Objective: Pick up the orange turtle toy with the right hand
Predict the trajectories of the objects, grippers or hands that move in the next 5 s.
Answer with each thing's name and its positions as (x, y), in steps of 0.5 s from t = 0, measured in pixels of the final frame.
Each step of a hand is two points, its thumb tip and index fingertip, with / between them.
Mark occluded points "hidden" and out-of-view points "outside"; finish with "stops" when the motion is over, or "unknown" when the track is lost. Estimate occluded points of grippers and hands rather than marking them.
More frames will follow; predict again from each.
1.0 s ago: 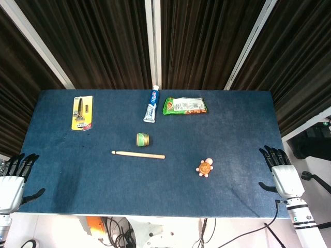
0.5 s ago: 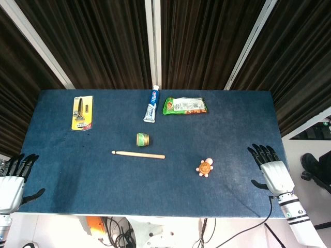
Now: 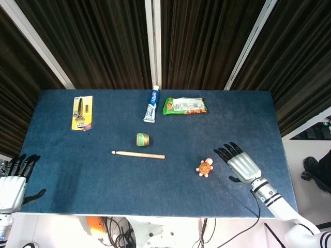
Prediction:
orange turtle toy: (205, 168) (205, 168) (204, 168) (206, 166) (213, 160) (217, 159) (217, 157) (217, 157) (218, 157) (216, 158) (213, 154)
right robot hand: (229, 177)/(214, 150) (209, 174)/(198, 160) (207, 174)/(197, 162) (207, 171)/(199, 160) (214, 165)/(206, 153) (220, 165)/(208, 145) (217, 163)/(211, 151) (218, 161)/(212, 151) (219, 163)/(212, 148) (219, 164)/(210, 147) (218, 159)/(215, 152)

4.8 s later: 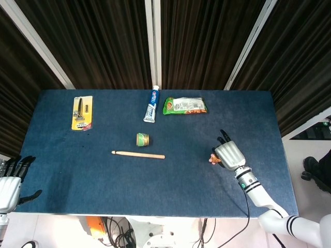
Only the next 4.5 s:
orange turtle toy: (217, 158) (208, 149) (208, 149) (208, 149) (206, 150) (211, 152) (217, 157) (217, 158) (217, 157) (223, 157)
right robot hand: (218, 162)/(214, 152) (217, 154)/(218, 150) (228, 161)/(215, 132) (215, 158)/(203, 139) (209, 155)/(202, 143) (213, 156)/(207, 146) (221, 163)/(212, 143) (220, 162)/(213, 148) (219, 160)/(214, 149) (238, 163)/(233, 135)

